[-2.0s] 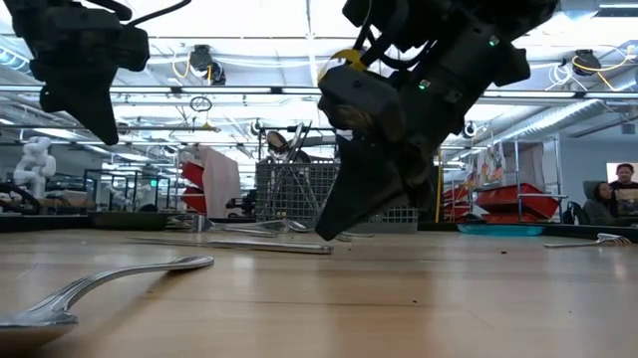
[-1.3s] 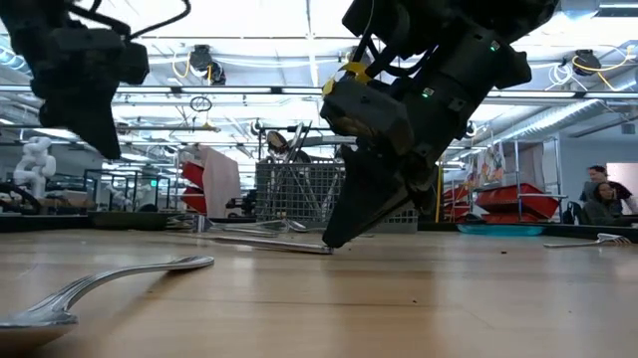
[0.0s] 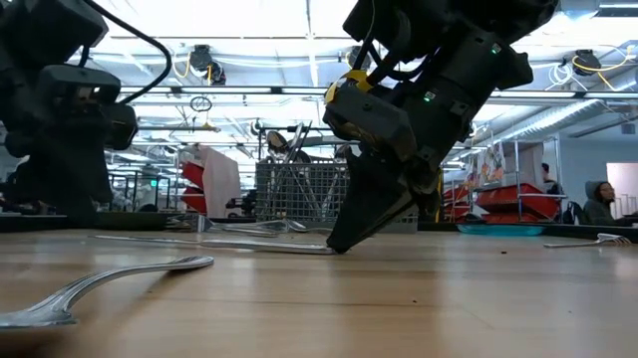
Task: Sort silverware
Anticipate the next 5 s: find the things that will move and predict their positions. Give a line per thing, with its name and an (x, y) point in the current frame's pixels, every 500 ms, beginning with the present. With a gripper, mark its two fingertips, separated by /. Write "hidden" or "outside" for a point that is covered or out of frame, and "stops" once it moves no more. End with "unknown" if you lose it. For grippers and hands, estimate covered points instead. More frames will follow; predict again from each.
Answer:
silver table knife: (213, 244) (202, 245) (194, 245) (176, 249) (171, 250) (180, 249) (190, 248) (210, 247) (232, 247) stops
robot's left gripper: (92, 223)/(106, 200) (82, 236)/(102, 209) (83, 234)/(103, 206) (90, 234)/(110, 207) (103, 231)/(122, 206) (103, 231)/(122, 206) (102, 232)/(121, 207) (105, 231)/(124, 206) (114, 229)/(133, 205) (115, 228)/(134, 205) (121, 225)/(140, 201)
robot's right gripper: (338, 251)/(338, 251) (337, 250)/(337, 250) (336, 250)/(336, 250) (300, 196)/(300, 196) (247, 189)/(247, 189) (125, 207)/(125, 207) (141, 237)/(141, 237) (168, 248)/(168, 248) (193, 215)/(193, 215) (236, 207)/(236, 207) (325, 171)/(325, 171)

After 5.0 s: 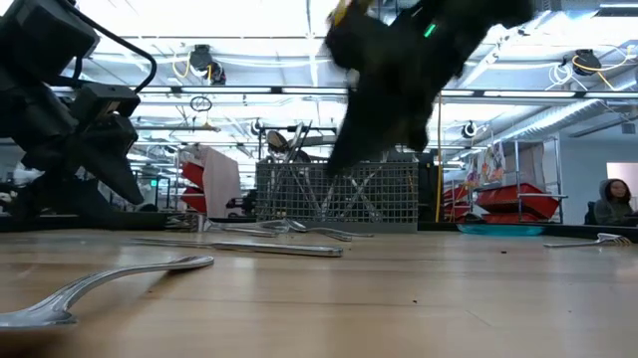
silver table knife: (236, 247) (236, 247) (236, 246) (230, 246) (206, 248) (189, 254) (287, 248) (284, 245) (273, 244) stops
robot's left gripper: (121, 225)/(140, 201) (127, 223)/(145, 199) (126, 223)/(145, 200) (118, 226)/(137, 202) (89, 236)/(111, 209) (79, 233)/(103, 204) (84, 232)/(107, 204) (119, 222)/(143, 196) (150, 239)/(176, 208) (167, 241)/(192, 211) (156, 252)/(182, 225)
robot's right gripper: (325, 171)/(325, 171) (319, 184)/(319, 184) (323, 226)/(323, 226) (328, 244)/(328, 244) (328, 244)/(328, 244) (330, 243)/(330, 243) (344, 247)/(344, 247) (355, 254)/(355, 254) stops

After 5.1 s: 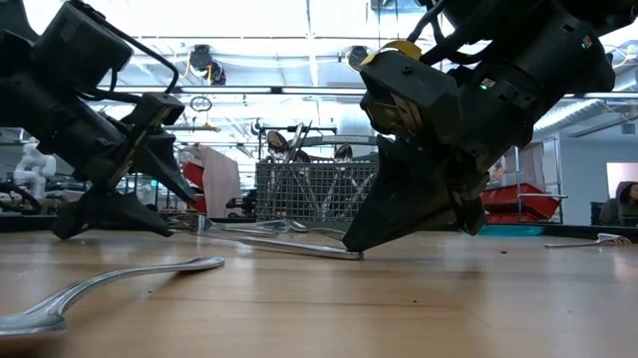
silver table knife: (269, 244) (267, 244) (266, 244) (268, 240) (278, 239) (290, 237) (297, 235) (299, 232) (302, 228) (306, 222) (304, 213)
robot's left gripper: (154, 253)/(180, 226) (154, 258)/(180, 232) (159, 255)/(181, 230) (165, 249)/(180, 232) (175, 237)/(177, 235) (188, 224)/(189, 223) (197, 215)/(197, 215) (209, 205)/(209, 205) (211, 203)/(211, 203) (212, 202)/(212, 202) (227, 180)/(229, 174)
robot's right gripper: (356, 254)/(356, 254) (356, 254)/(356, 254) (356, 254)/(356, 254) (356, 255)/(356, 255) (357, 256)/(357, 256) (348, 240)/(348, 240) (261, 130)/(268, 134) (246, 161)/(267, 169) (220, 203)/(248, 210) (234, 214)/(239, 215) (231, 203)/(236, 204)

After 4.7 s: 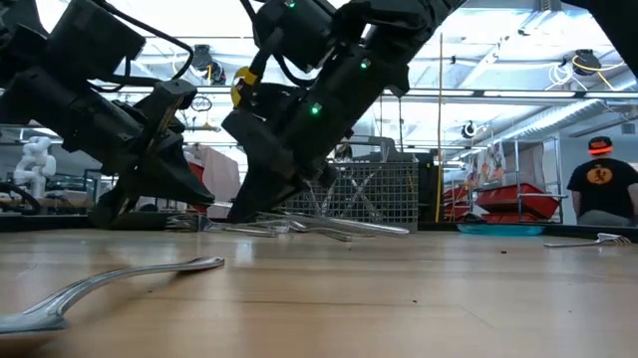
silver table knife: (307, 220) (302, 209) (295, 195) (286, 170) (276, 144) (276, 151) (282, 166) (286, 175) stops
robot's left gripper: (212, 202)/(212, 202) (241, 145)/(244, 134) (237, 49)/(237, 36) outside outside outside (202, 2)/outside (207, 24)/(205, 11) (206, 111)/(208, 106) (202, 193)/(204, 194) (205, 223)/(206, 223)
robot's right gripper: (231, 207)/(235, 207) (240, 207)/(244, 208) (229, 159)/(233, 161) (256, 51)/(259, 54) (275, 73)/(276, 75) (260, 90)/(262, 91) (259, 96)/(263, 99) (256, 86)/(268, 98) outside outside outside

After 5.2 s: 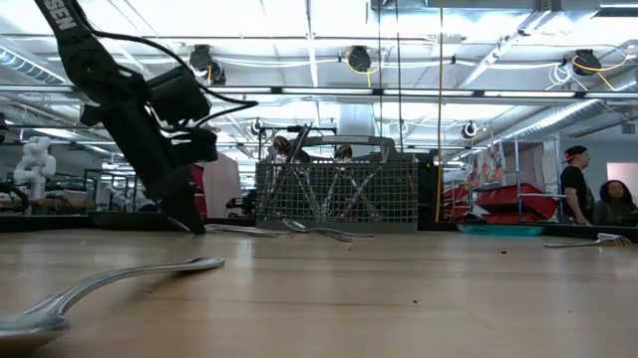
silver fork: (228, 228) (226, 228) (226, 228) (227, 228) (232, 229) (235, 229) (235, 229) (235, 229) (235, 229) (239, 219) (255, 158)
robot's left gripper: (201, 234)/(202, 235) (239, 191)/(240, 192) (228, 206)/(229, 207) (227, 237)/(228, 240) (227, 236)/(227, 236) (255, 205)/(255, 205) (233, 200)/(233, 200) (233, 202)/(232, 203) (227, 230)/(227, 232) (223, 240)/(223, 240) (260, 155)/(260, 155)
robot's right gripper: outside outside outside outside outside outside outside outside/(423, 10) outside/(420, 7) outside/(419, 5) outside/(422, 2)

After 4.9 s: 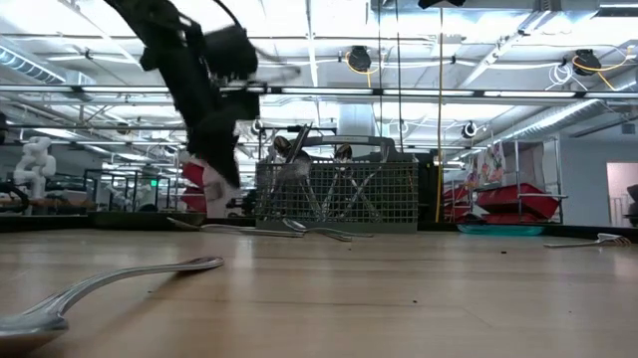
silver fork: (246, 181) (291, 65) (316, 4) (317, 5) (318, 5) (318, 5) (327, 8) (341, 12) hidden (338, 9) (336, 6)
robot's left gripper: (239, 183)/(239, 183) (312, 11)/(312, 11) outside outside outside outside outside (317, 6)/outside (295, 25)/(294, 17) (315, 1)/outside outside
robot's right gripper: outside/(419, 4) outside outside outside outside outside outside (351, 28)/(351, 28) (349, 14)/(349, 14) (321, 16)/(321, 16) (312, 12)/(312, 12)

